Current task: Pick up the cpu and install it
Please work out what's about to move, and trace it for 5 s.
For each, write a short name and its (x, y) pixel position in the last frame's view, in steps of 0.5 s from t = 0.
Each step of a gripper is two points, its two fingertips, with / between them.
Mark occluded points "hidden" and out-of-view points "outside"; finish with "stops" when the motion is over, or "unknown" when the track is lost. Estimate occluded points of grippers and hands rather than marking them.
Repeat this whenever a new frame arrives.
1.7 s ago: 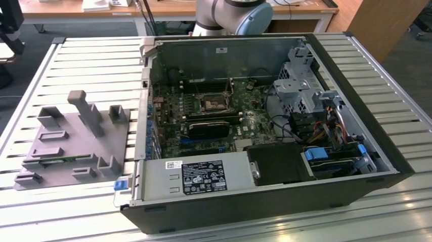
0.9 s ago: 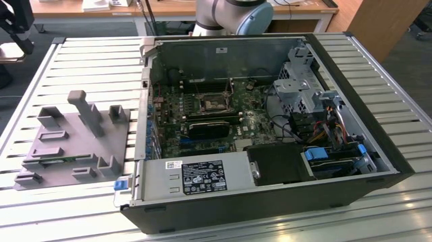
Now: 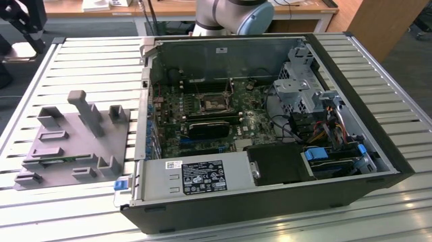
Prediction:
silver square CPU: (21, 51) (27, 51) (32, 51) (37, 51) (43, 51) (49, 51) (55, 50) (60, 50) (65, 50) (70, 50) (76, 50)
gripper: (45, 63)/(16, 64) (50, 62)/(21, 64) (55, 62)/(26, 64) (59, 62)/(31, 63) (64, 61)/(35, 63) (70, 61)/(42, 63) (76, 61)/(49, 62) (82, 60)/(54, 62) (86, 60)/(59, 62) (90, 60)/(63, 61) (96, 59)/(68, 61)

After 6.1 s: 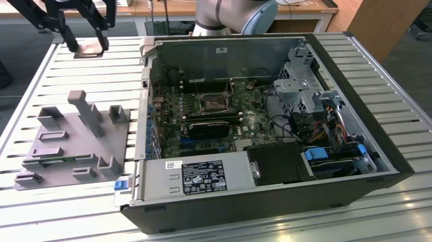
silver square CPU: (89, 48) (95, 48) (102, 46) (110, 45) (118, 45) (125, 44) (131, 44) (137, 43) (143, 43) (149, 42) (155, 42)
gripper: (107, 58)/(80, 59) (113, 57)/(86, 58) (120, 56)/(94, 57) (128, 54)/(102, 56) (135, 53)/(109, 55) (141, 53)/(116, 54) (147, 52)/(122, 53) (152, 51)/(128, 53) (158, 51)/(133, 52) (163, 50)/(139, 52) (168, 49)/(144, 51)

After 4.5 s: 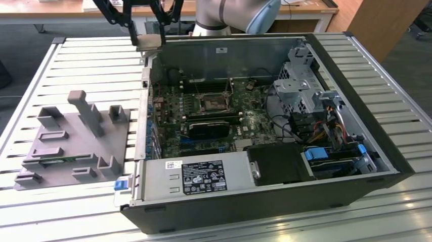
silver square CPU: (149, 42) (155, 42) (162, 41) (169, 41) (175, 41) (182, 41) (186, 41) (189, 41) (193, 41) stops
gripper: (163, 50)/(139, 52) (168, 49)/(144, 51) (175, 48)/(151, 49) (182, 48)/(158, 49) (188, 48)/(165, 49) (195, 48)/(172, 49) (202, 48)/(179, 49) (205, 48)/(182, 49) stops

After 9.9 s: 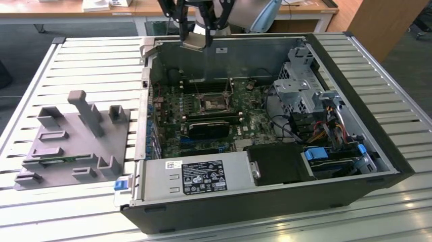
gripper: (208, 52)/(187, 47) (208, 53)/(188, 47) (208, 54)/(189, 47) (208, 55)/(190, 47) (208, 56)/(191, 47) (208, 57)/(192, 47) (208, 58)/(193, 47) stops

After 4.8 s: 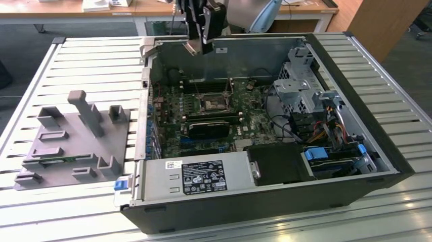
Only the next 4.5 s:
gripper: (207, 60)/(196, 48) (206, 60)/(196, 48) (206, 61)/(197, 48) (205, 61)/(198, 48) (205, 62)/(199, 49) (204, 63)/(200, 49) (205, 63)/(201, 50) (207, 64)/(203, 50) stops

